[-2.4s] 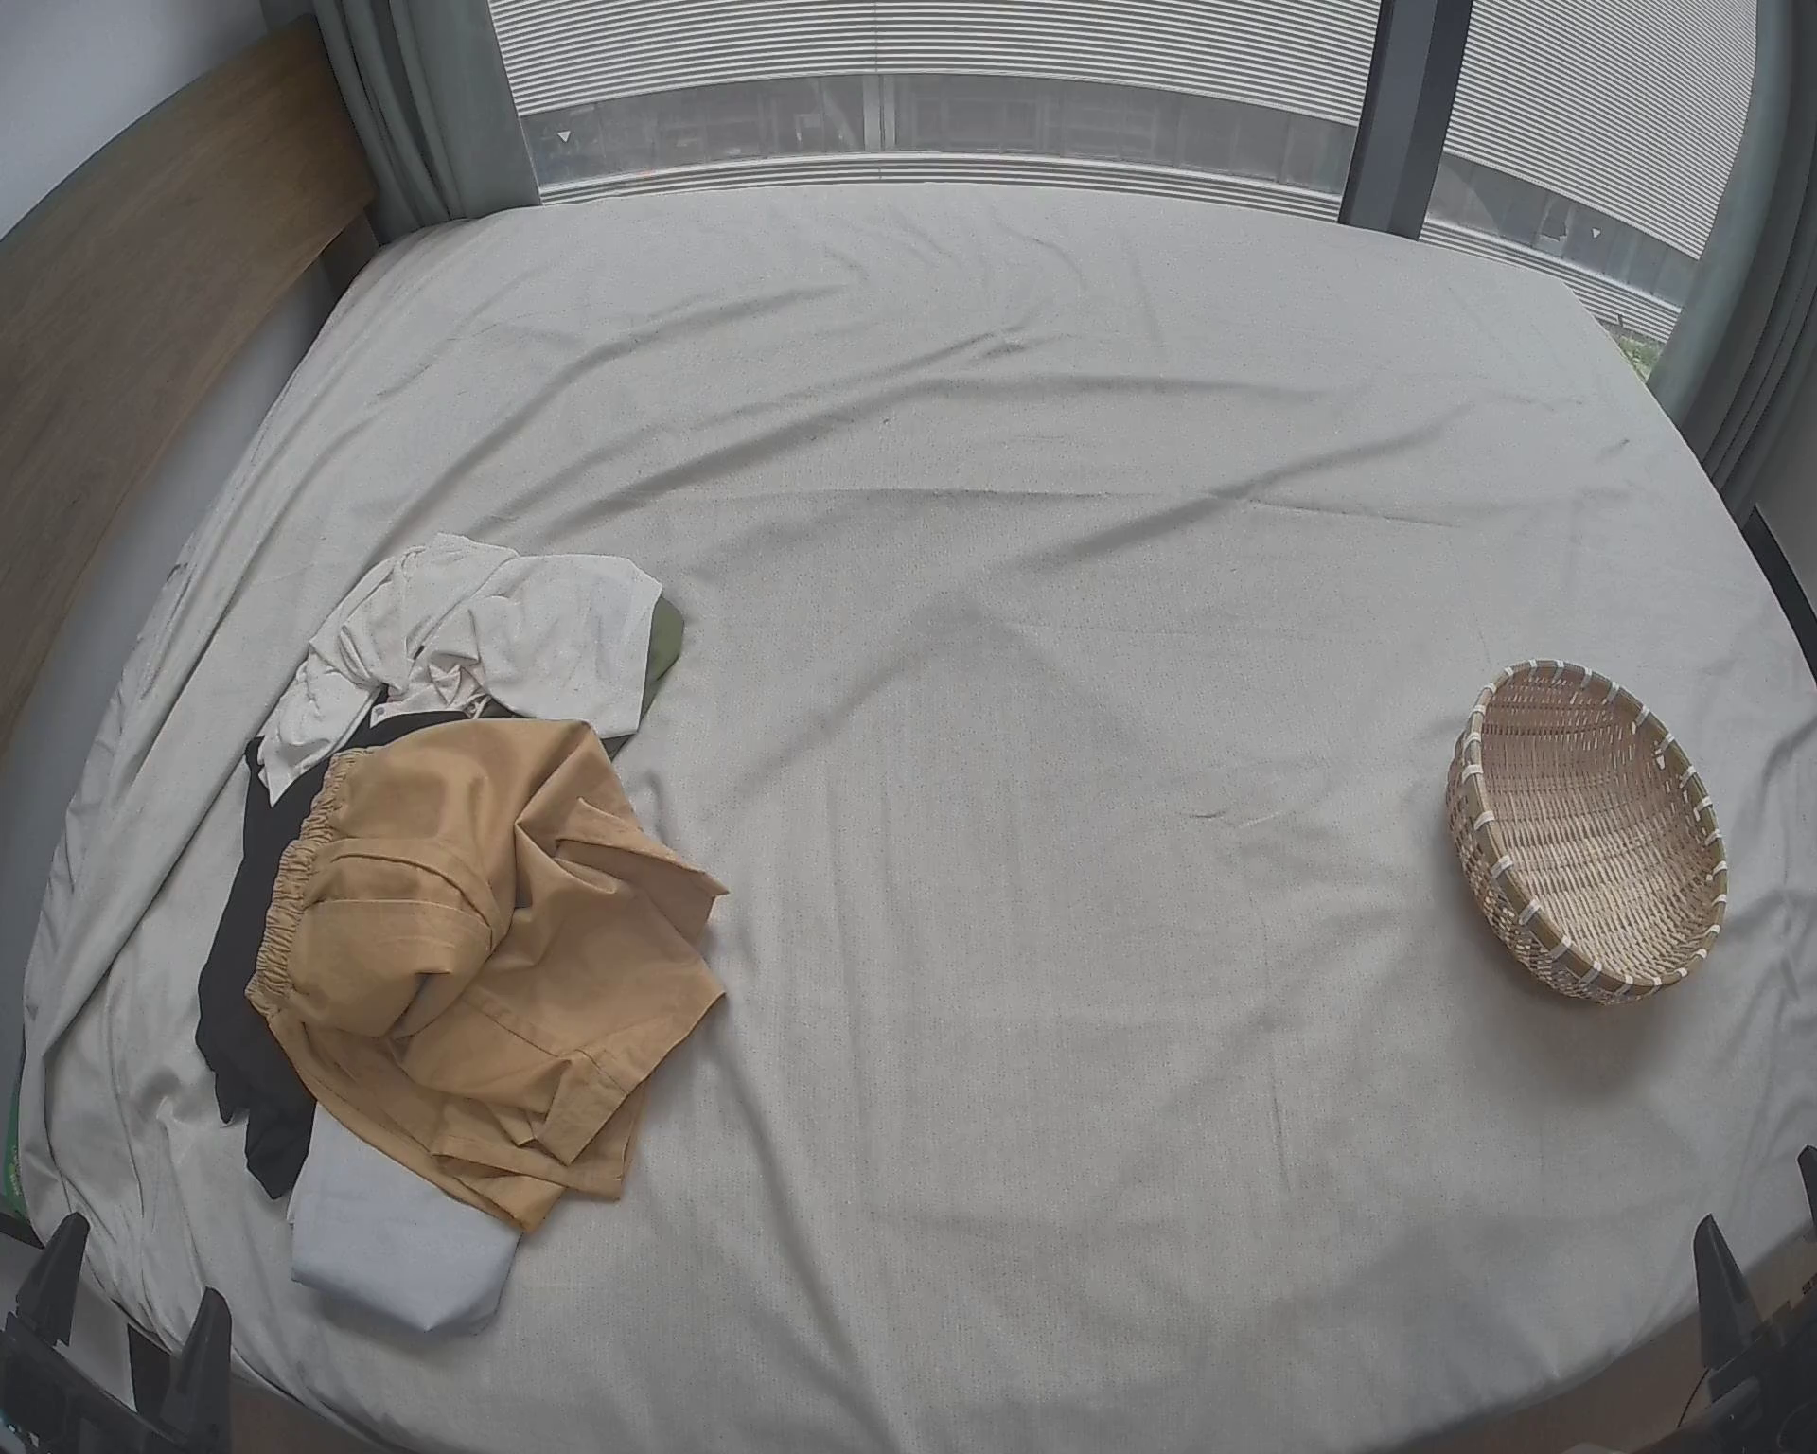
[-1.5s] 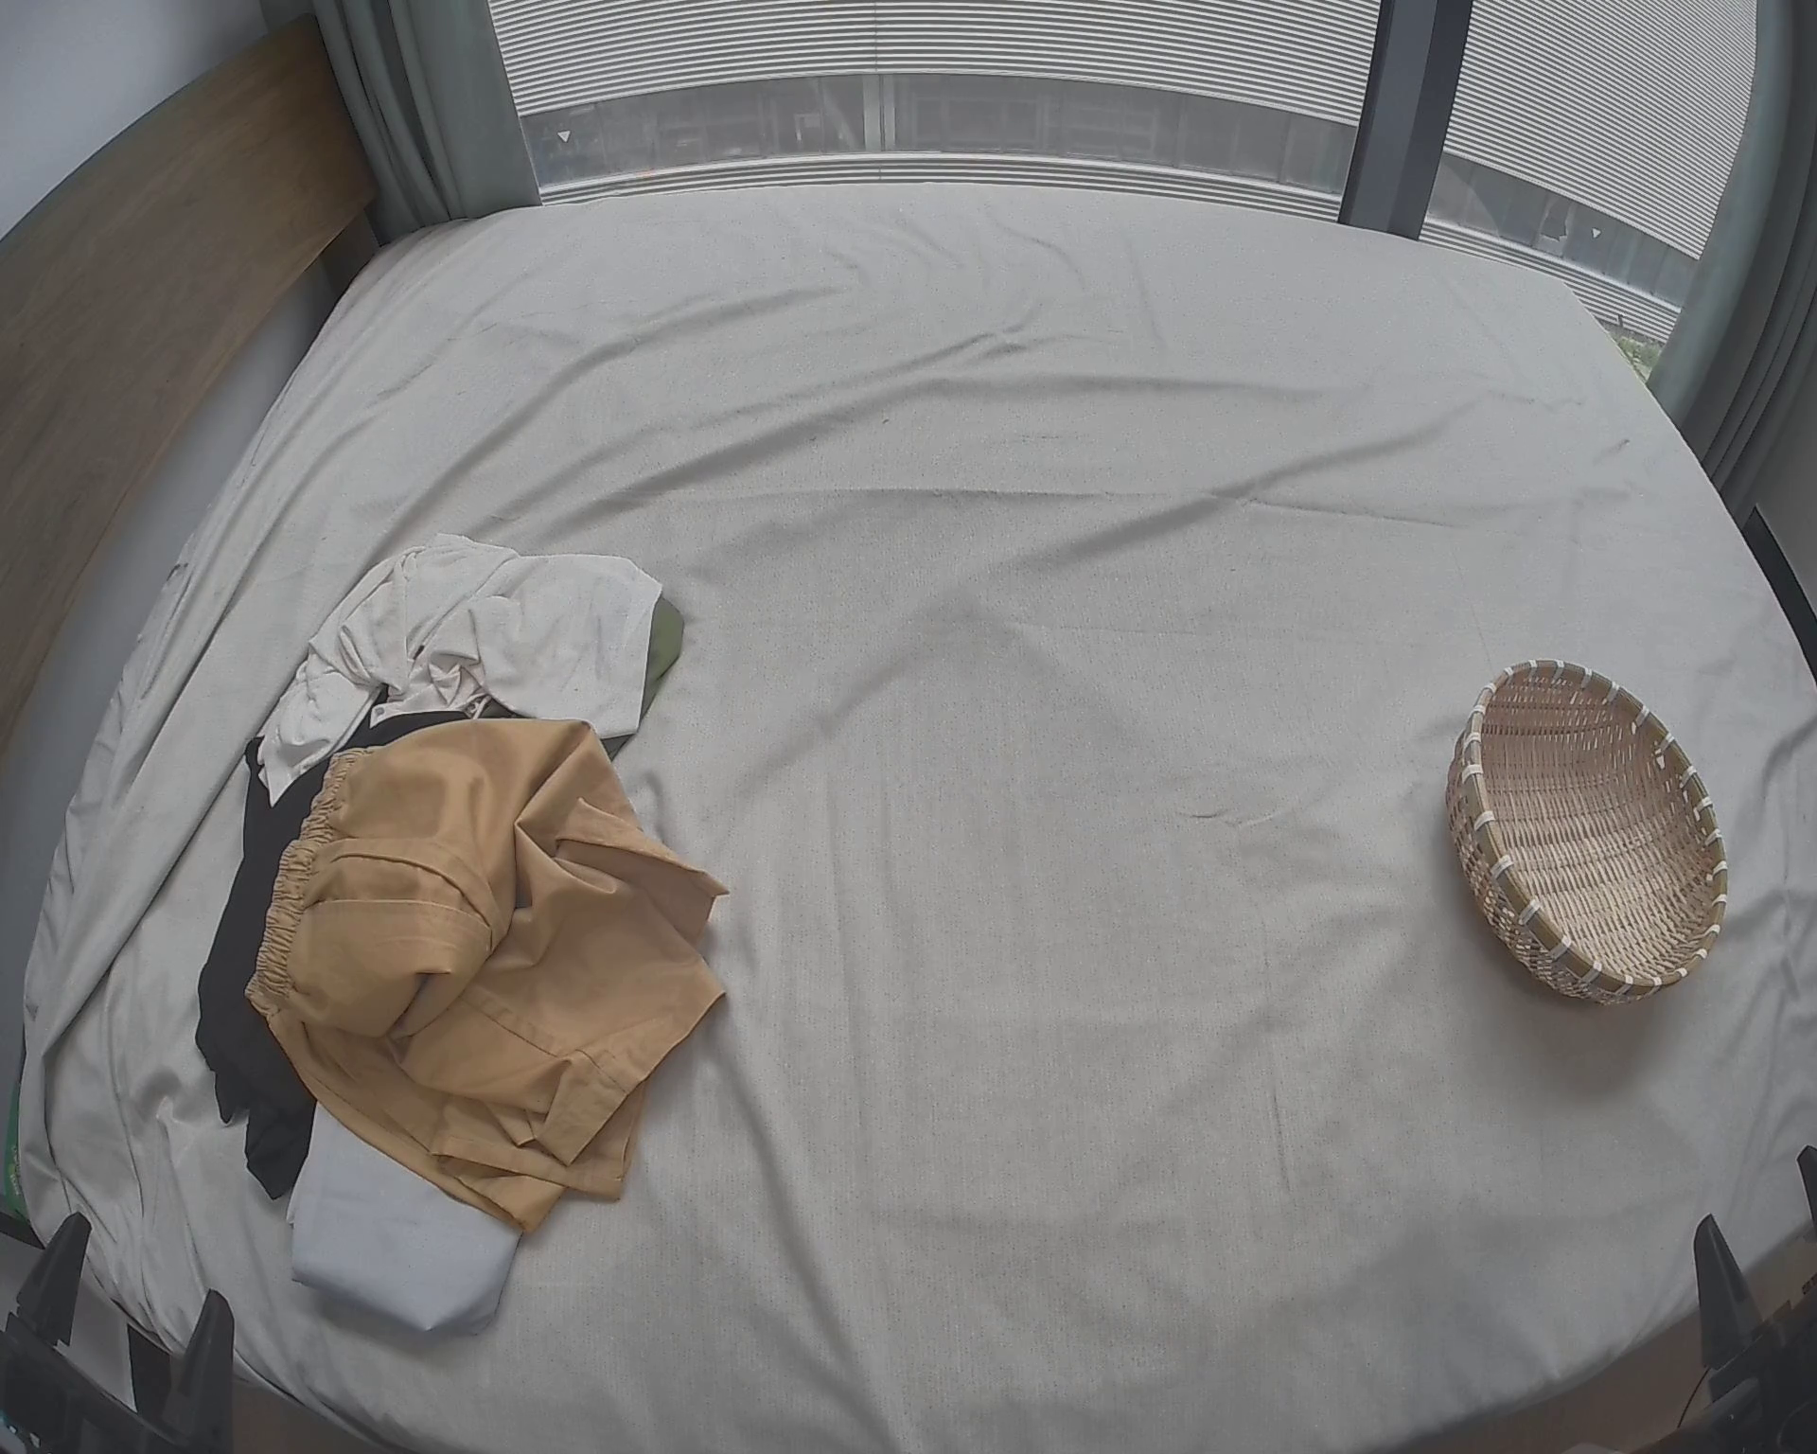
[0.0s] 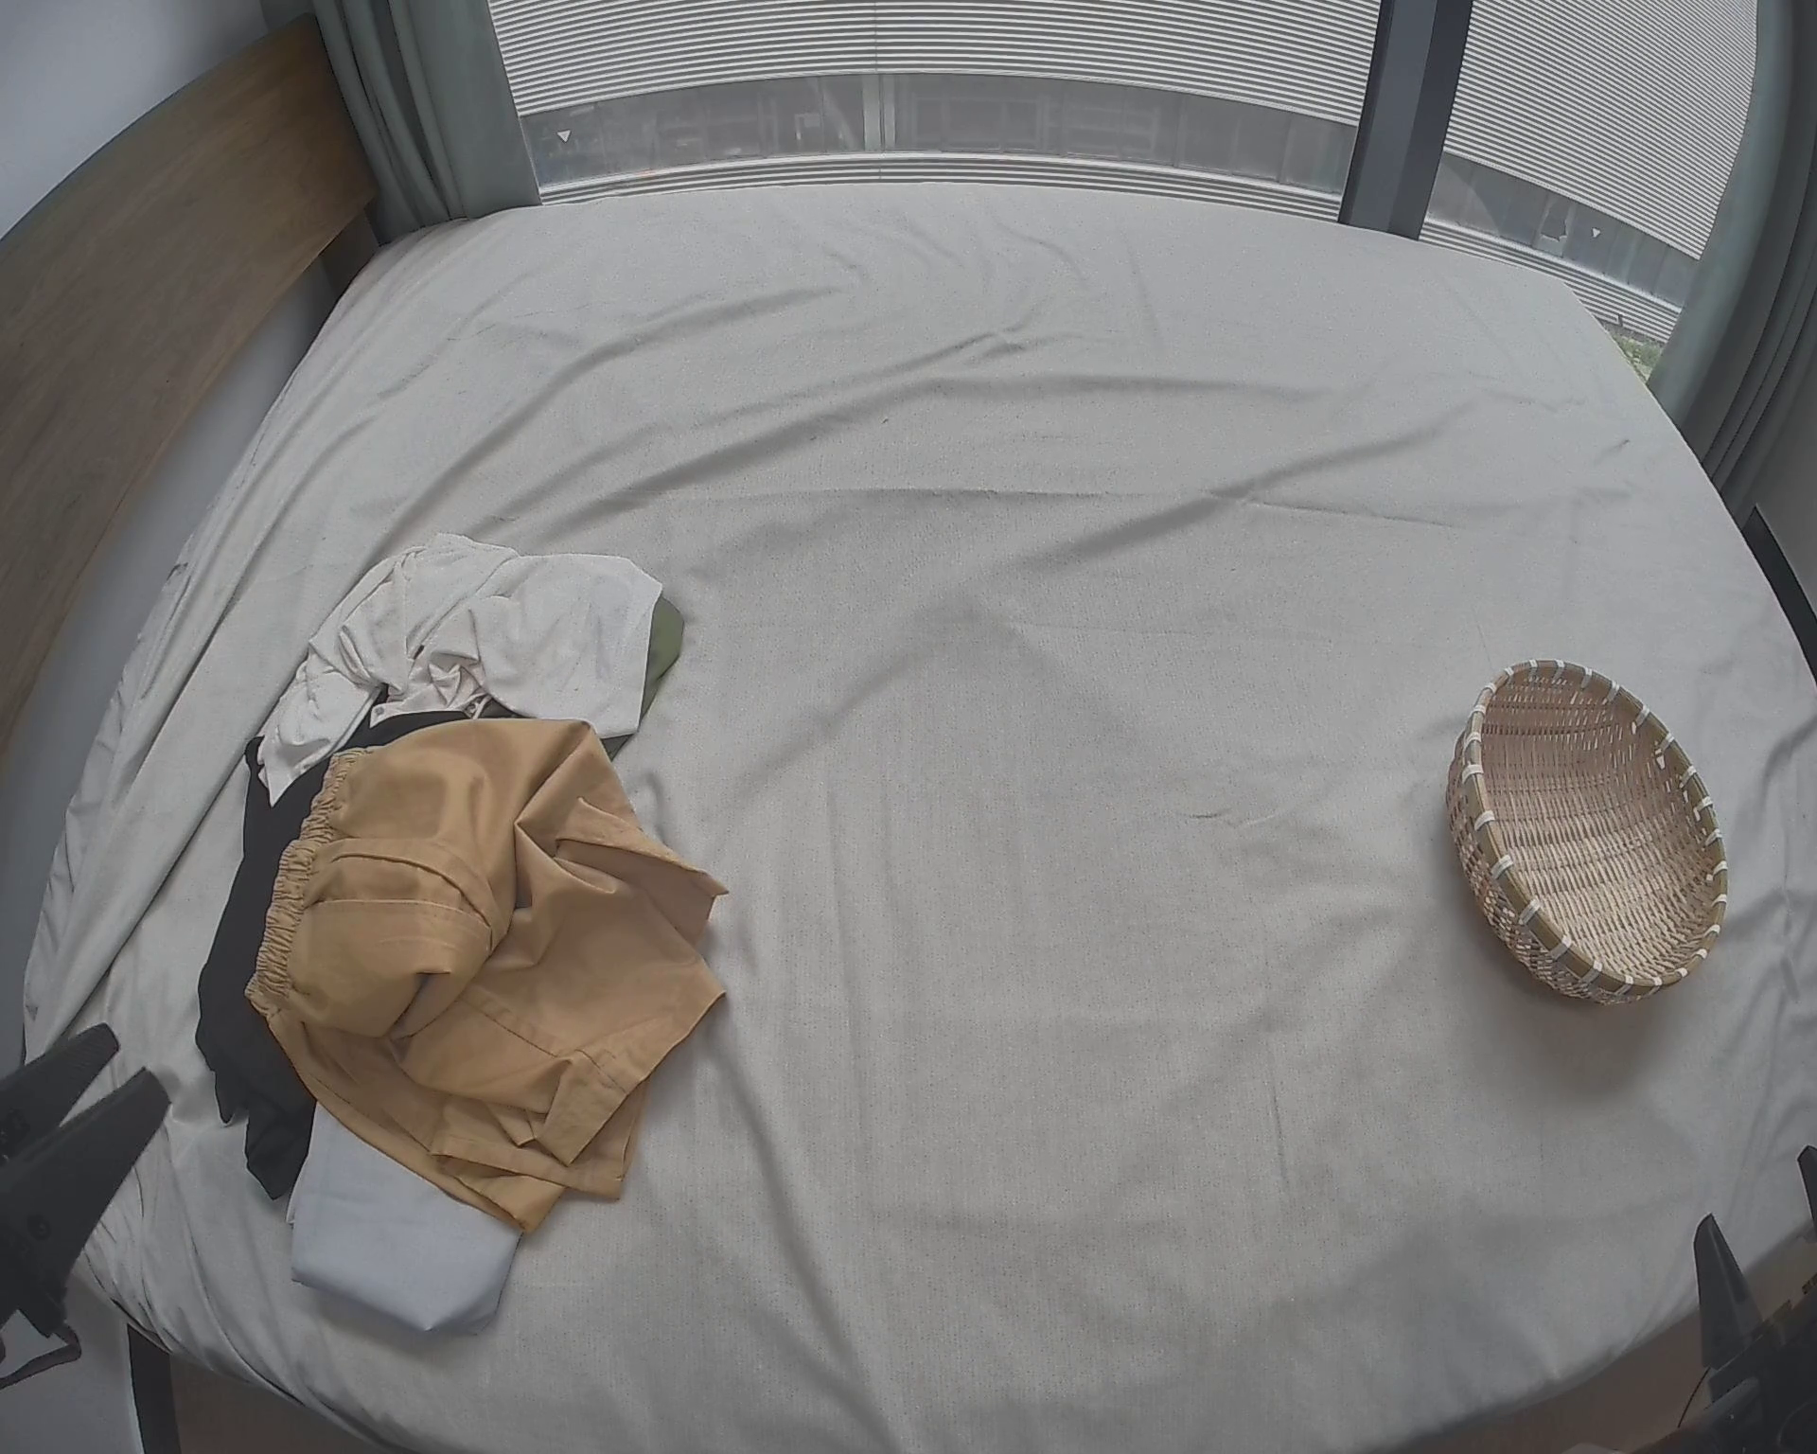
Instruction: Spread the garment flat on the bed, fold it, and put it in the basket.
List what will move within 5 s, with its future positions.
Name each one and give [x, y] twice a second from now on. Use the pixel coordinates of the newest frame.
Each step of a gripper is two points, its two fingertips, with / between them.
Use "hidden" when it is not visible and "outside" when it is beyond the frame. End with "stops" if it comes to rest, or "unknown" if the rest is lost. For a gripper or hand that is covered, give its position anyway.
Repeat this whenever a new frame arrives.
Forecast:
tan drawstring shorts: [480, 960] [480, 960] [480, 960] [480, 960] [480, 960] [480, 960] [480, 960] [483, 960] [503, 963] [526, 970] [568, 974]
robot's left gripper: [123, 1030]/[162, 1075] [282, 1062]/[344, 1056] [391, 1104]/[483, 1080] [470, 1140]/[571, 1107] [507, 1178]/[607, 1145] [512, 1178]/[608, 1145] [529, 1154]/[619, 1117] [589, 1141]/[594, 1139] [674, 1124]/[679, 1123] [783, 1120]/[790, 1119] [882, 1102]/[889, 1101]

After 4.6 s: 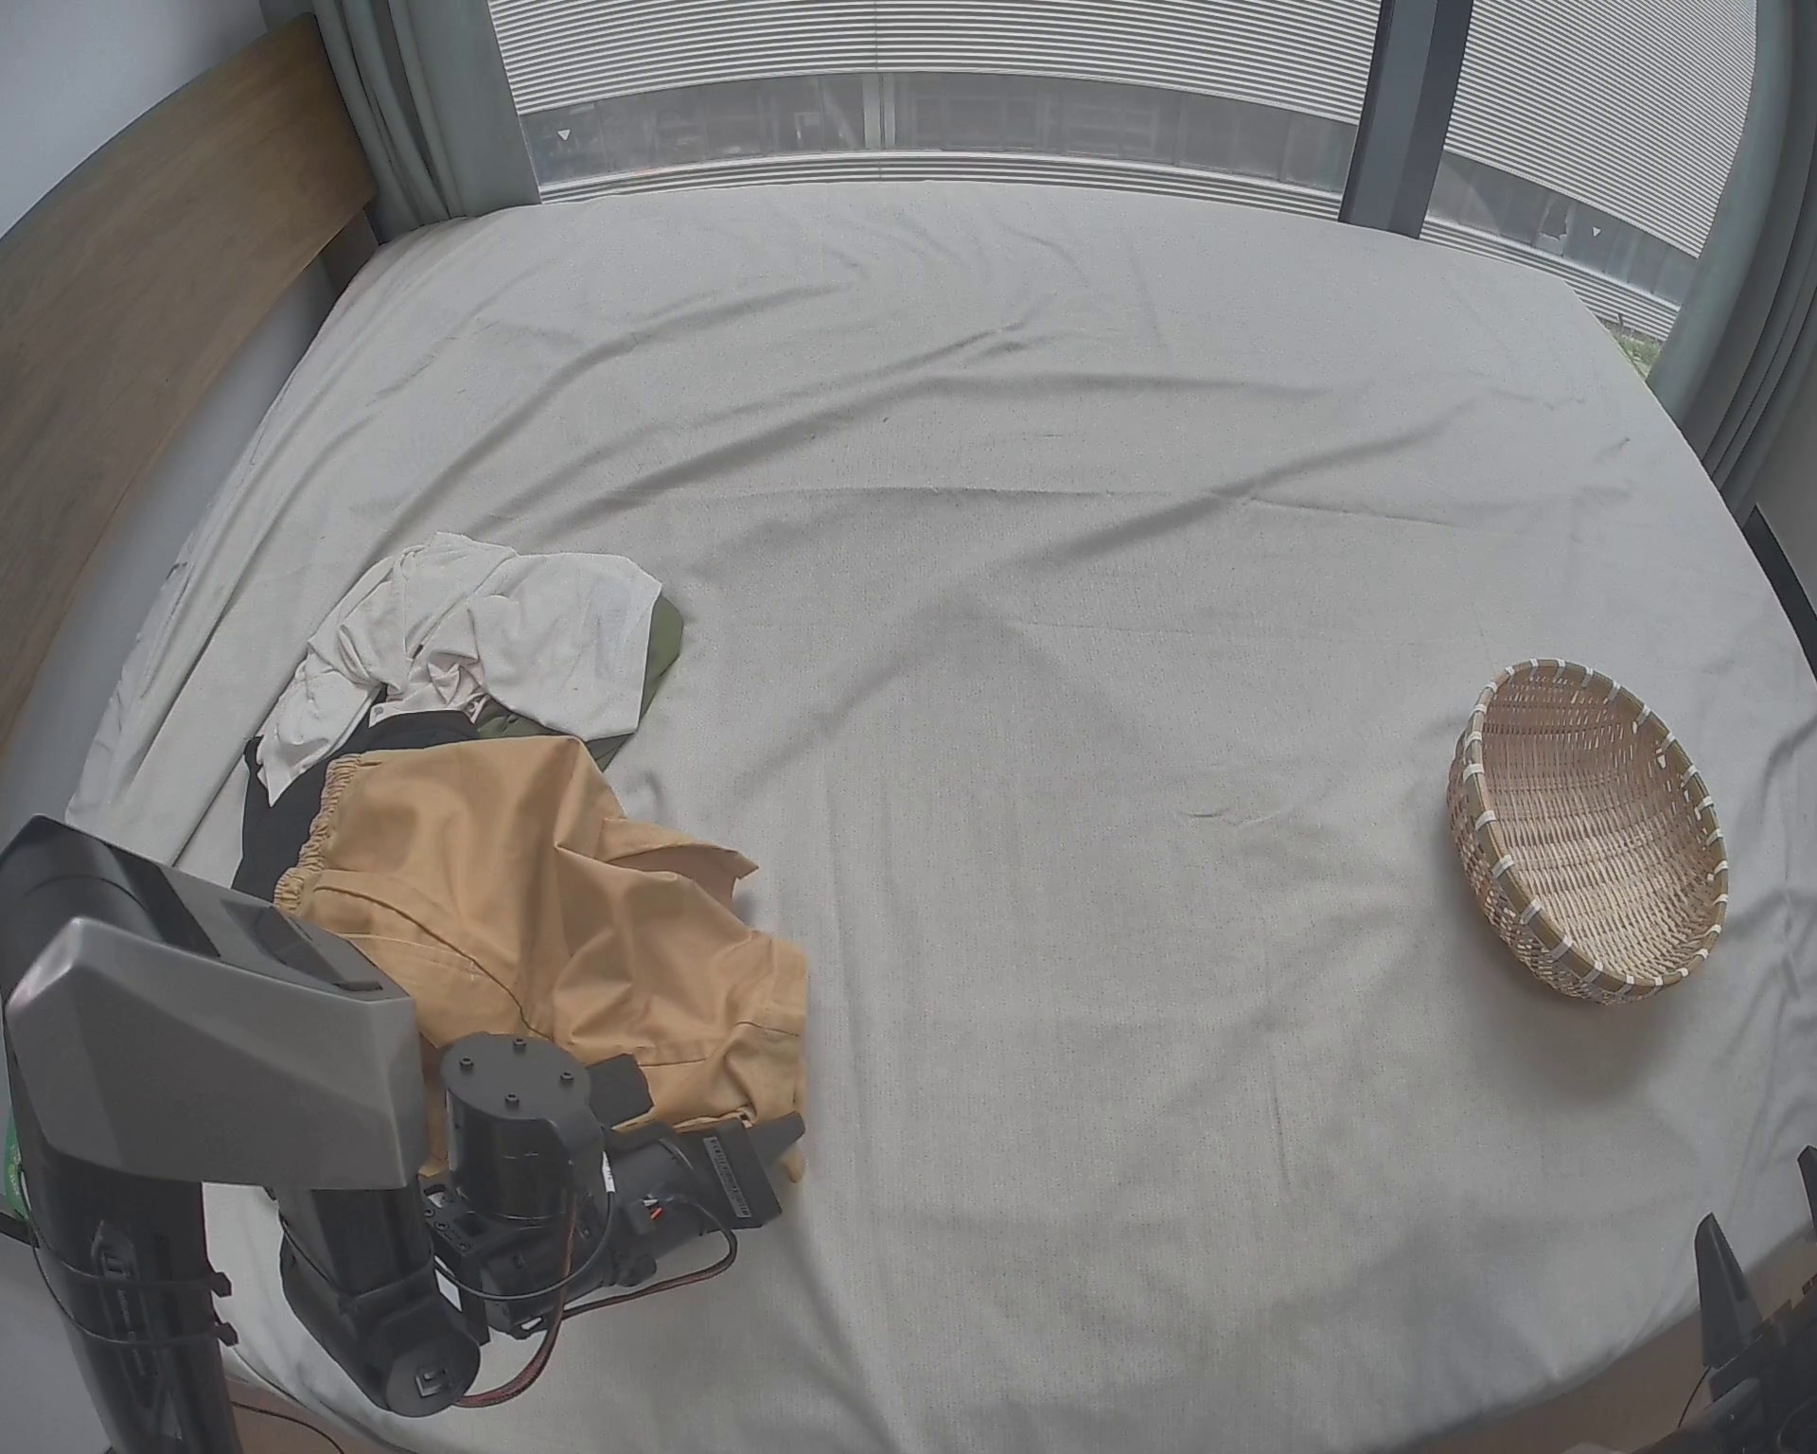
tan drawstring shorts: [531, 971] [593, 974] [716, 977] [824, 995] [901, 1017] [942, 1041] [944, 1062] stops
robot's left gripper: [798, 1121]/[804, 1120] [915, 1102]/[921, 1102] [1074, 1096]/[1082, 1096] [1206, 1065]/[1214, 1065] [1303, 1076]/[1311, 1076] [1340, 1091]/[1348, 1091] [1271, 1124]/[1416, 1127] [1171, 1211]/[1333, 1229] [871, 1160]/[1030, 1177] [593, 1092]/[689, 1089] [520, 1067]/[599, 1043]

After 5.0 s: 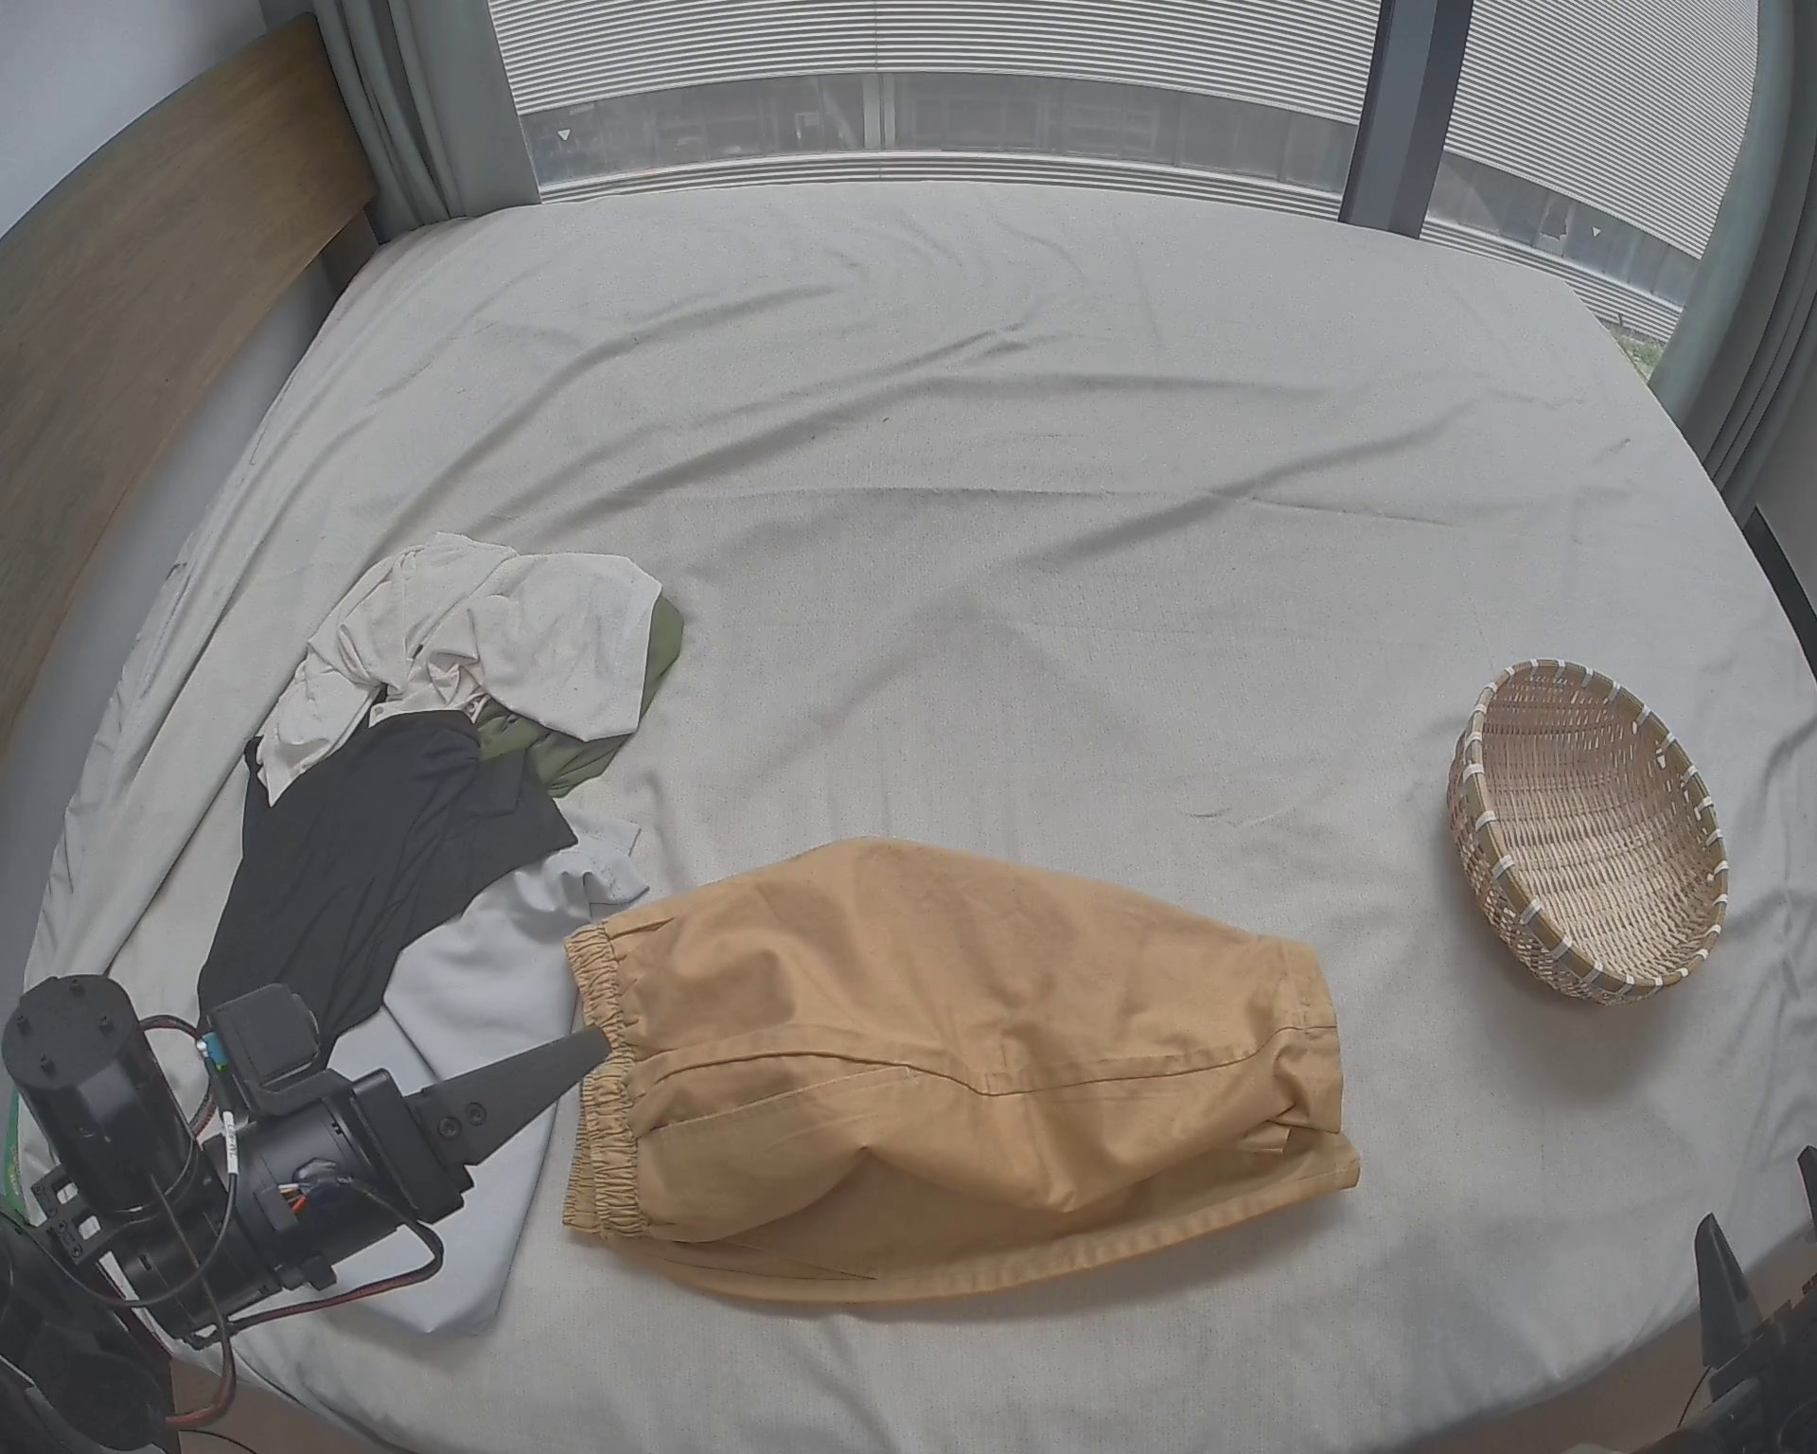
robot's left gripper: [520, 1067]/[599, 1043] [531, 1089]/[624, 1071] [565, 1115]/[661, 1097] [594, 1130]/[691, 1113] [622, 1118]/[721, 1106] [643, 1100]/[734, 1086] [679, 1081]/[771, 1061] [670, 1027]/[749, 990] [696, 1035]/[744, 1021] [707, 999]/[712, 997] [664, 924]/[668, 922]

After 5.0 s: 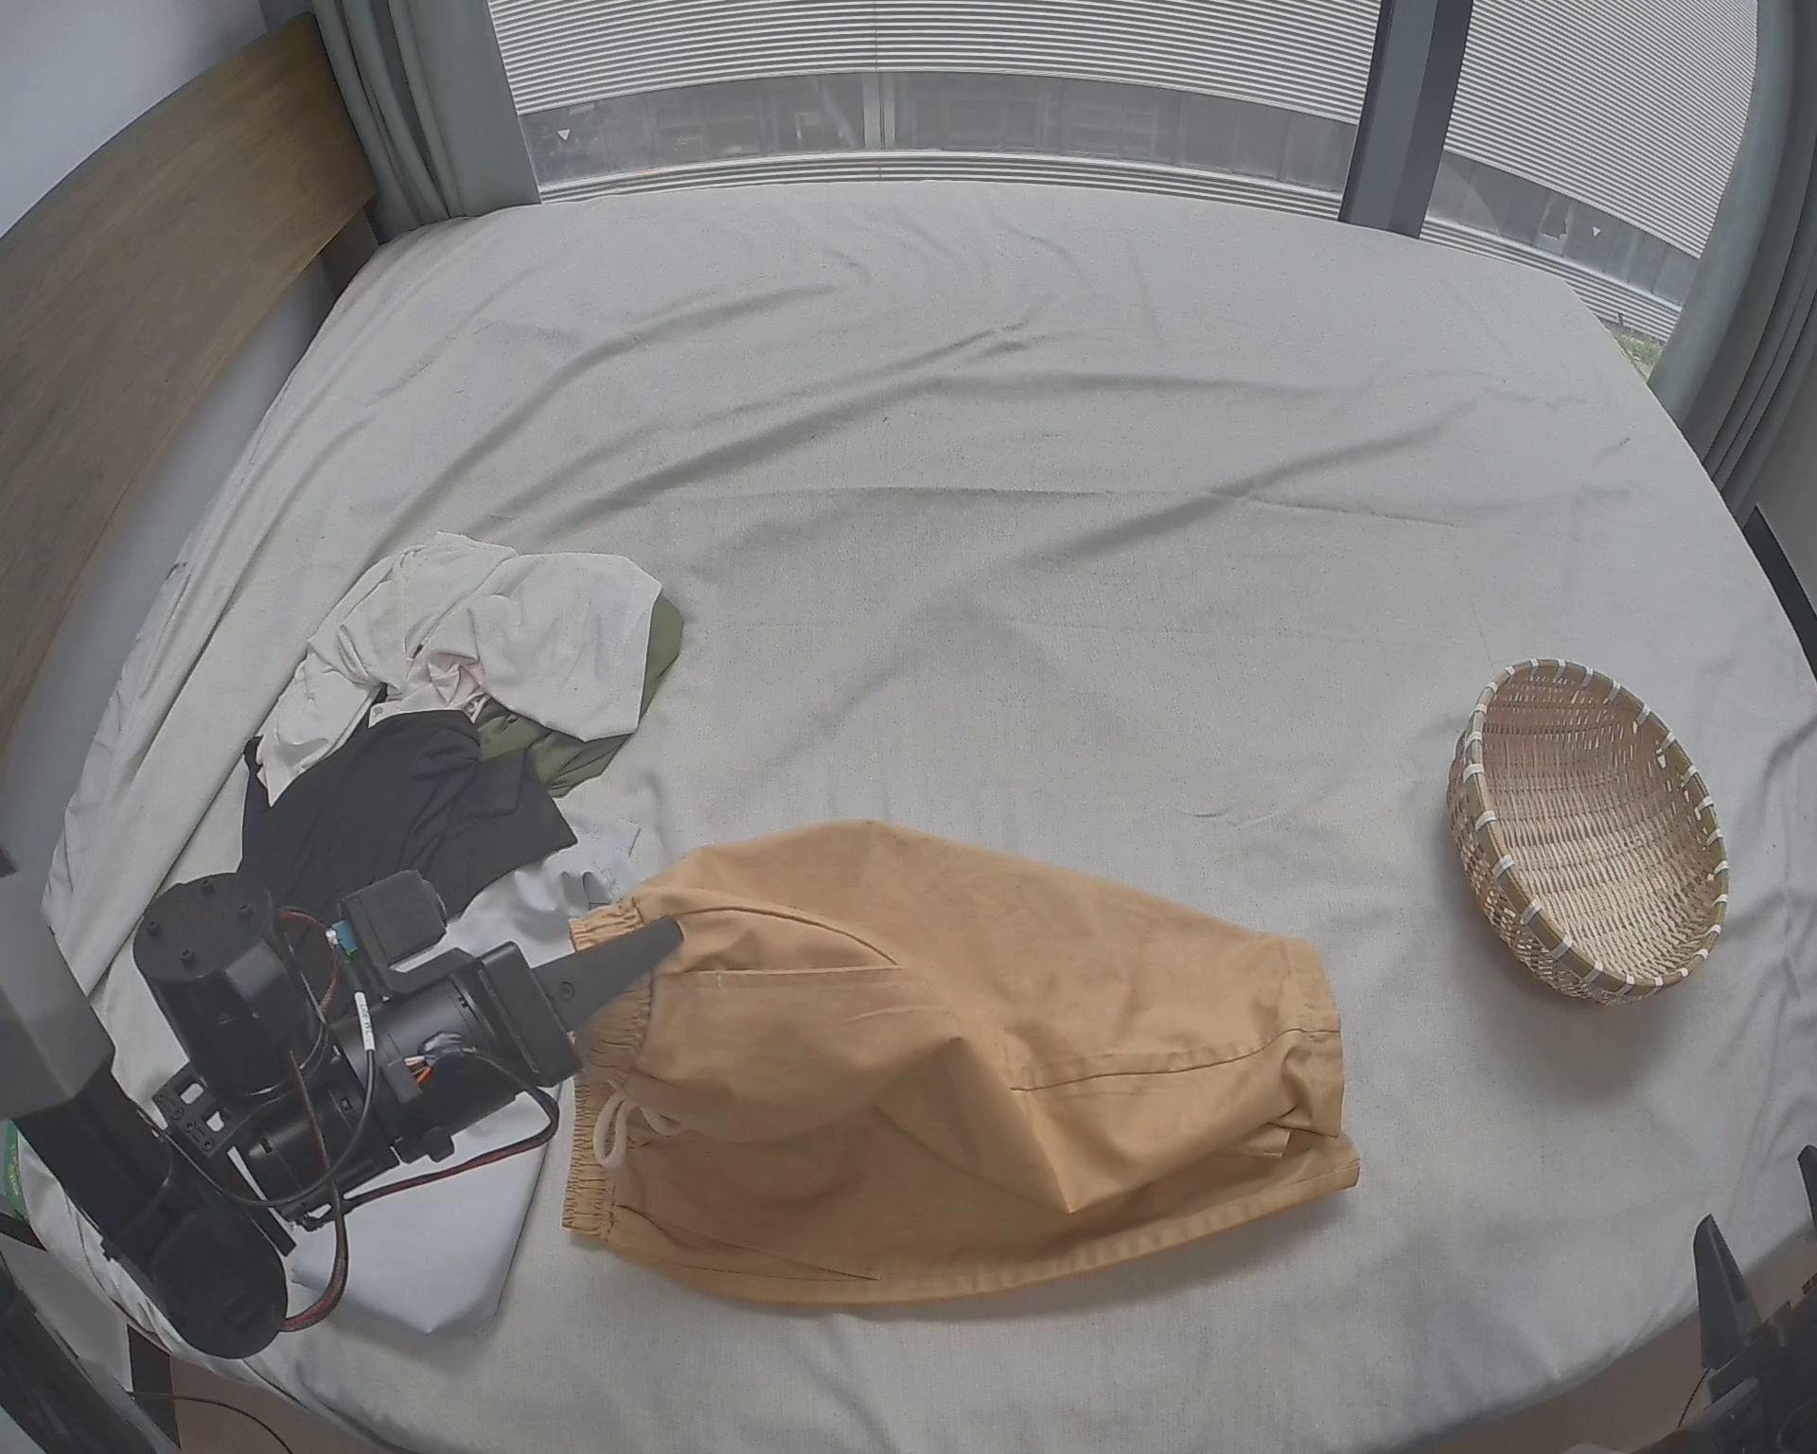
robot's left gripper: [664, 924]/[668, 922] [650, 897]/[654, 896] [647, 899]/[651, 898] [647, 904]/[651, 903] [650, 913]/[654, 911] [650, 913]/[655, 912] [646, 905]/[651, 904] [640, 901]/[643, 900] [642, 901]/[646, 900] [635, 868]/[639, 866] [641, 880]/[645, 878]
robot's right gripper: [1717, 1208]/[1811, 1143] [1809, 1104]/outside outside/[1798, 911] [1607, 876]/[1635, 896] [1481, 927]/[1531, 953] [1377, 962]/[1440, 988] [1319, 963]/[1381, 999] [1290, 995]/[1351, 1042] [1311, 1014]/[1314, 1016] [1321, 1063]/[1326, 1068] [1262, 1007]/[1310, 1047]

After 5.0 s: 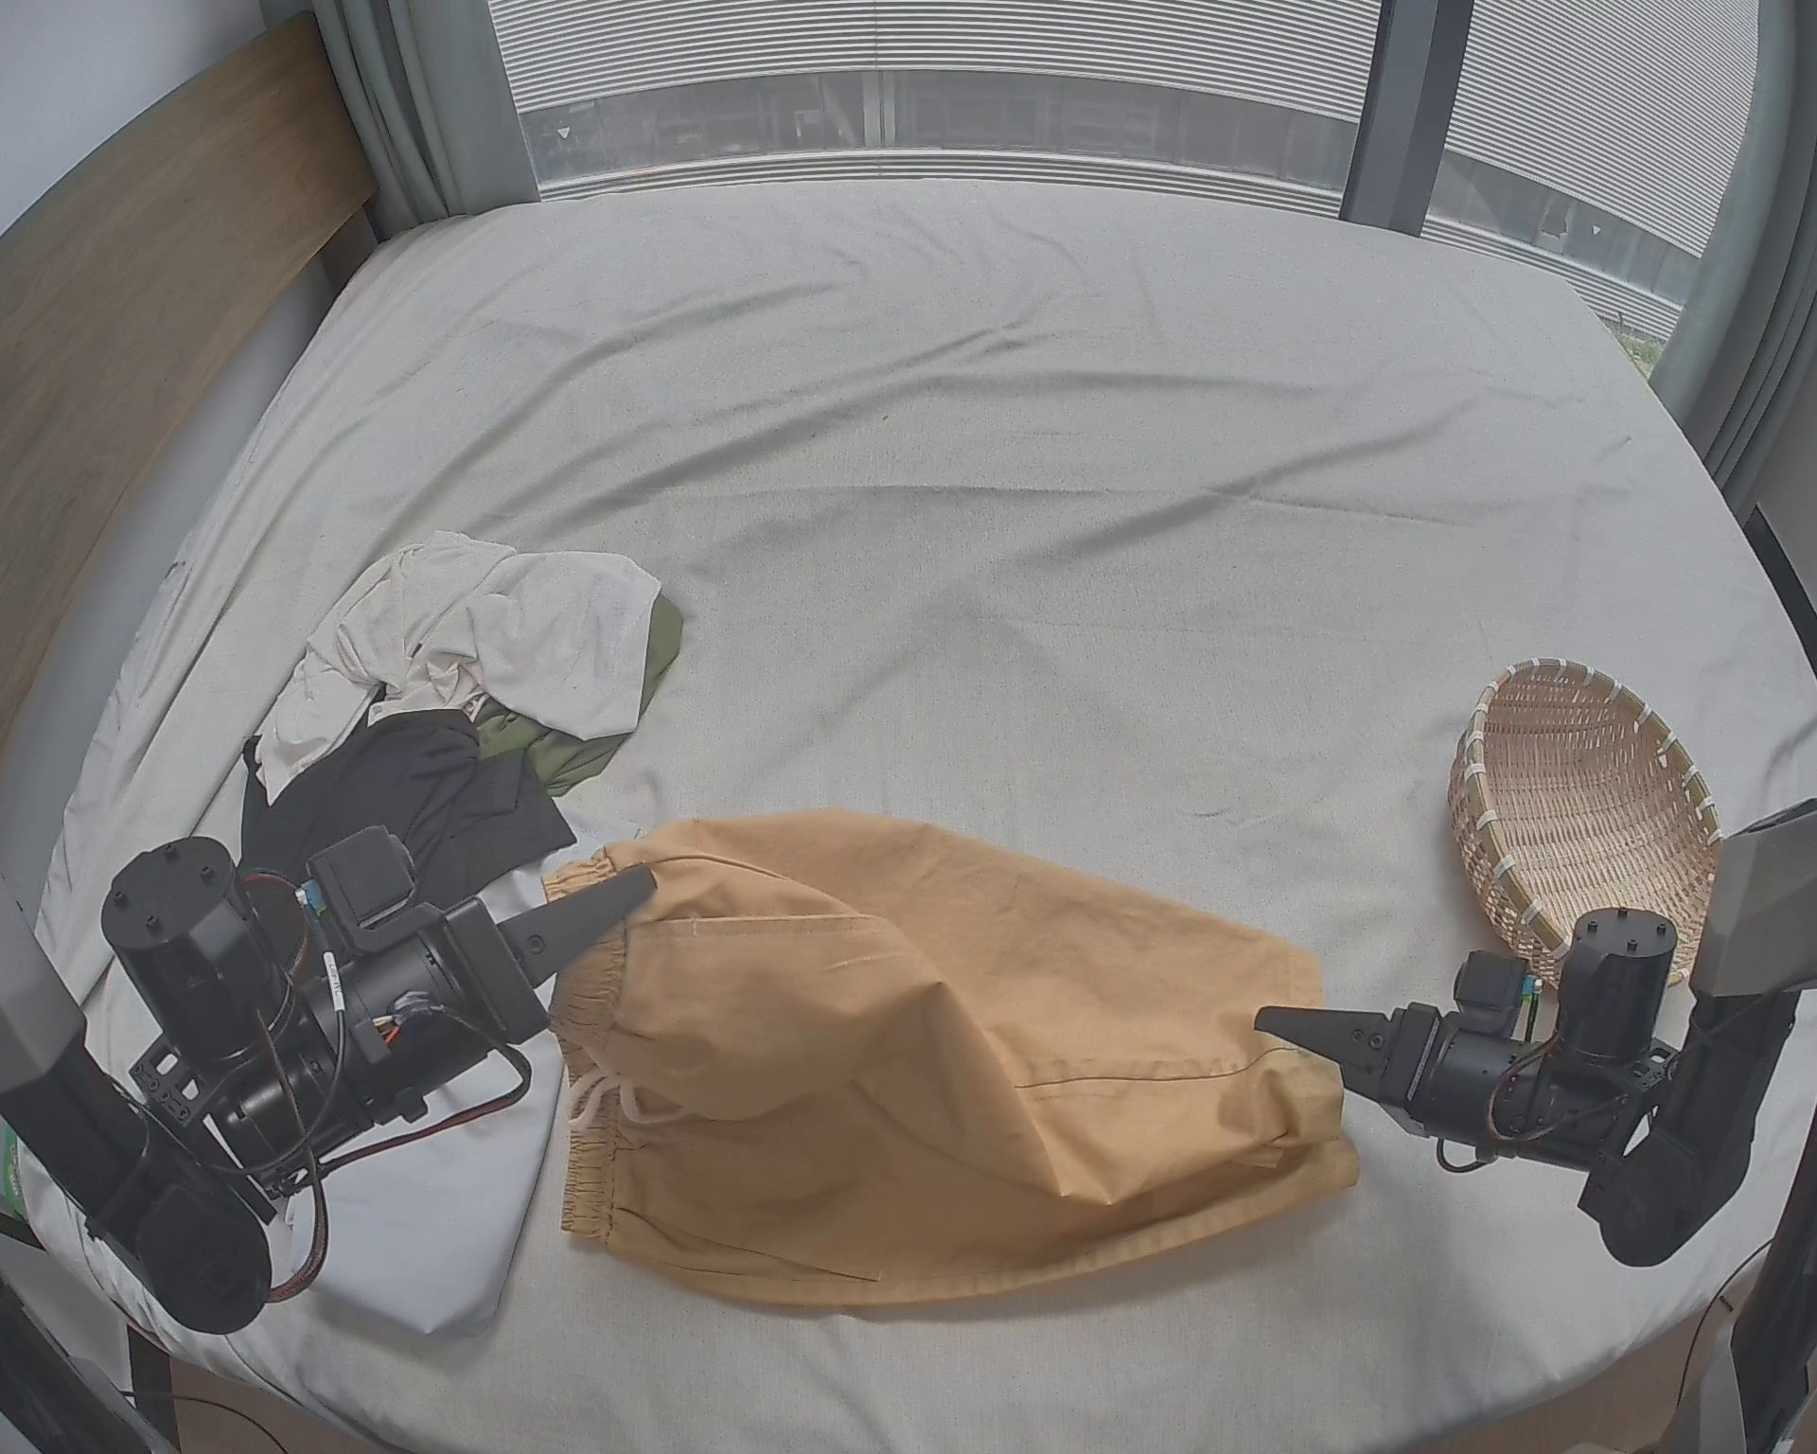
tan drawstring shorts: [928, 1054] [928, 1054] [928, 1054] [925, 1046] [920, 1022] [927, 985] [936, 966] [941, 951] [945, 937] [951, 937] [960, 914]
robot's left gripper: [641, 880]/[645, 878] [645, 882]/[648, 880] [643, 878]/[647, 876] [640, 854]/[644, 852] [598, 751]/[601, 748] [547, 684]/[549, 682] [515, 694]/[517, 693] [481, 700]/[482, 699] [484, 707]/[485, 706] [497, 705]/[498, 704] [524, 666]/[526, 663]
robot's right gripper: [1262, 1007]/[1310, 1047] [1231, 982]/[1279, 1016] [1208, 1000]/[1259, 1031] [1232, 1018]/[1235, 1019] [1303, 903]/[1304, 904] [1391, 787]/[1392, 789] [1425, 737]/[1426, 739] [1477, 689]/[1477, 690] [1485, 680]/[1486, 681] [1488, 650]/[1489, 652] [1442, 629]/[1443, 632]

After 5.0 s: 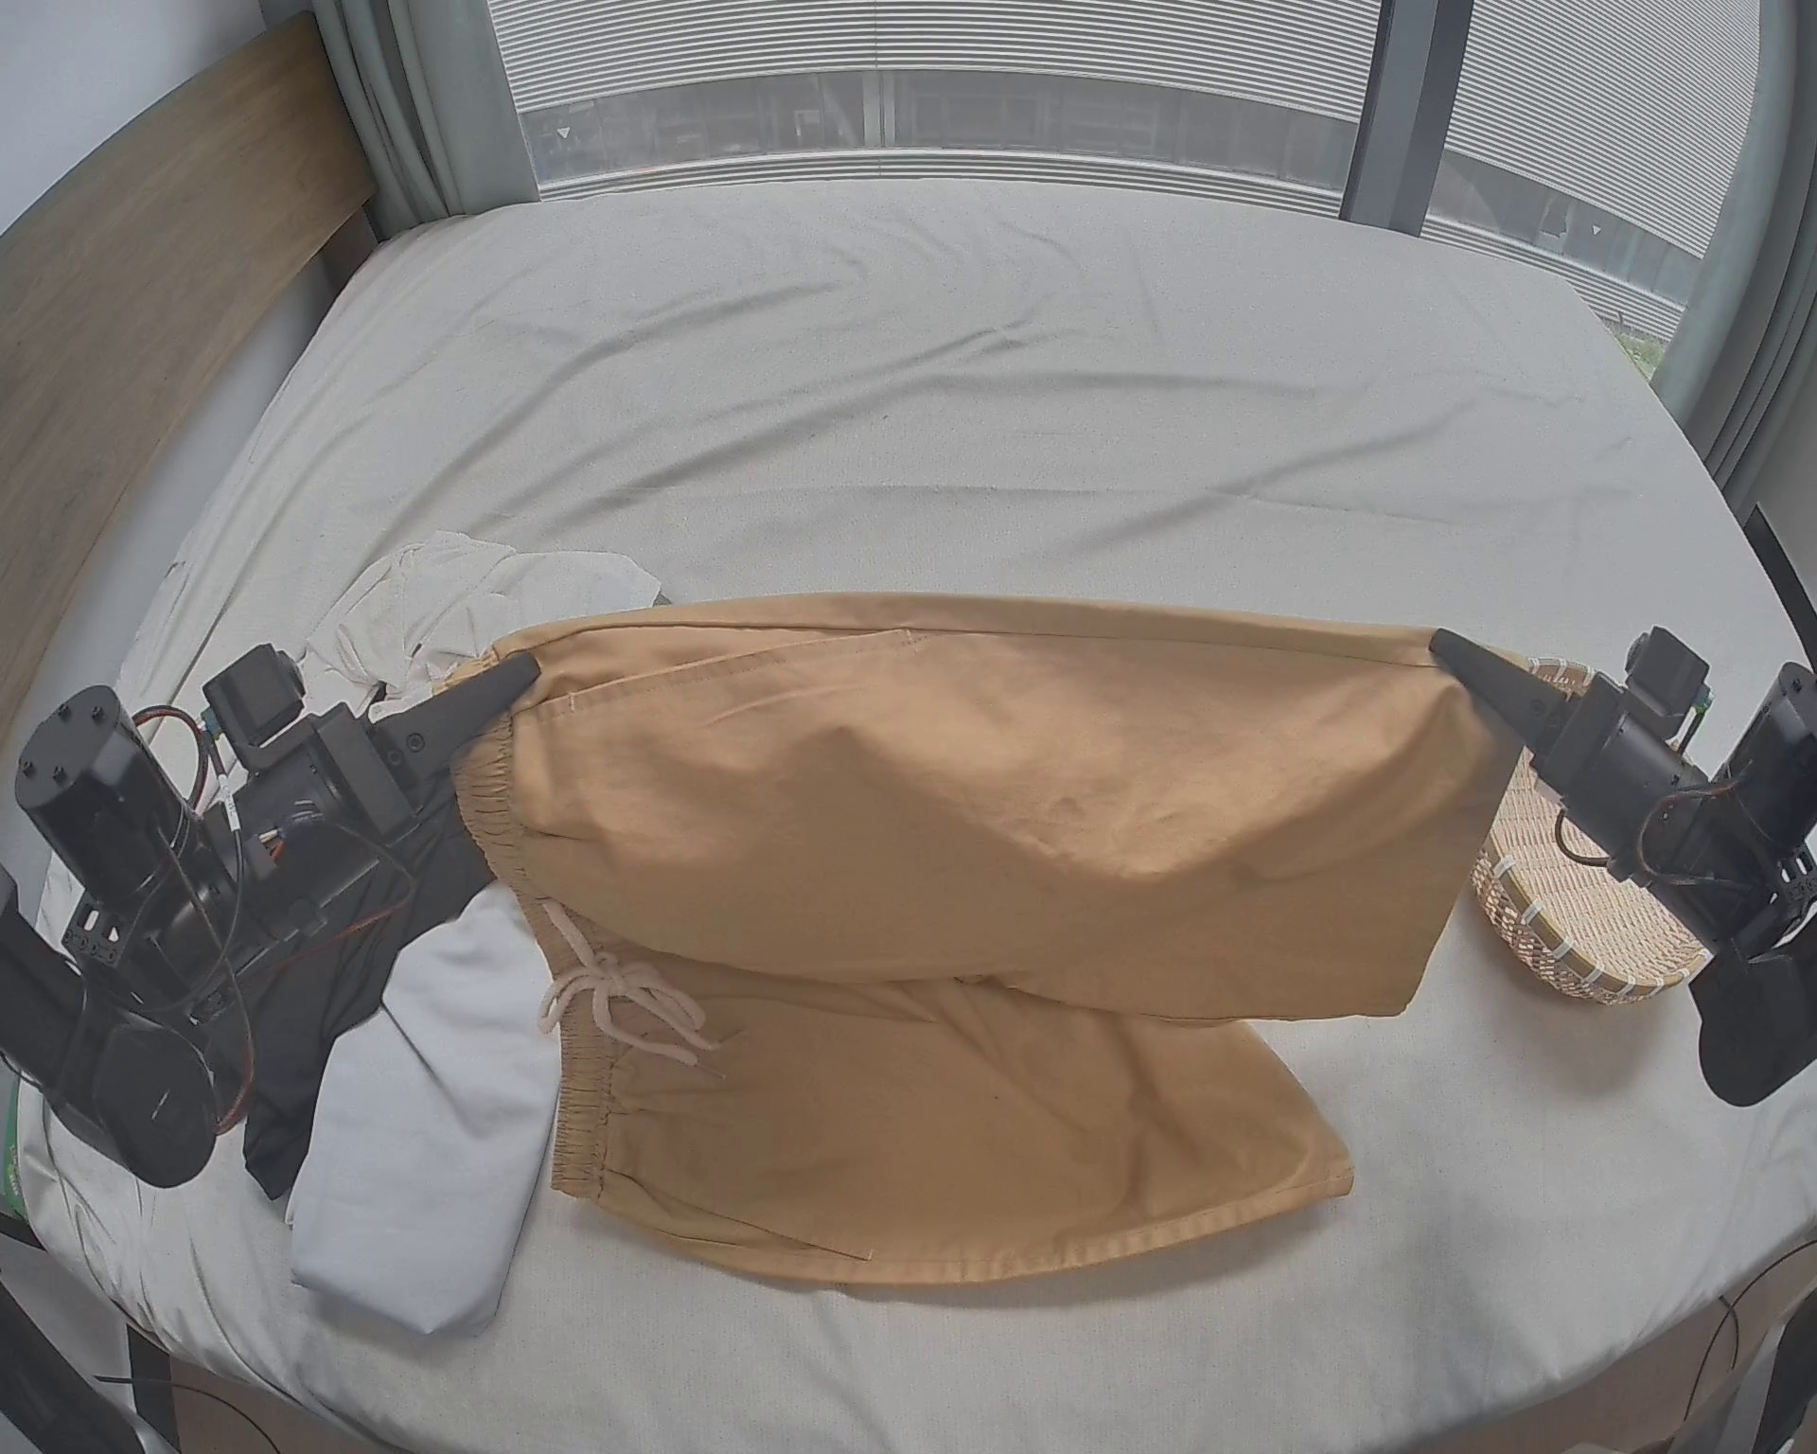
robot's left gripper: [524, 666]/[526, 663] [544, 624]/[547, 622] [577, 588]/[580, 586] [607, 588]/[610, 586] [610, 604]/[645, 566] [597, 659]/[646, 598] [550, 701]/[601, 639] [519, 838]/[578, 814] [551, 889]/[614, 882] [574, 903]/[639, 901] [578, 904]/[643, 903]
robot's right gripper: [1442, 629]/[1443, 632] [1404, 597]/[1405, 599] [1383, 558]/[1384, 560] [1351, 576]/[1353, 577] [1328, 564]/[1355, 589] [1327, 639]/[1369, 669] [1341, 713]/[1388, 735] [1309, 901]/[1368, 897] [1276, 1014]/[1340, 1010] [1225, 1015]/[1294, 1007] [1202, 1004]/[1224, 1001]

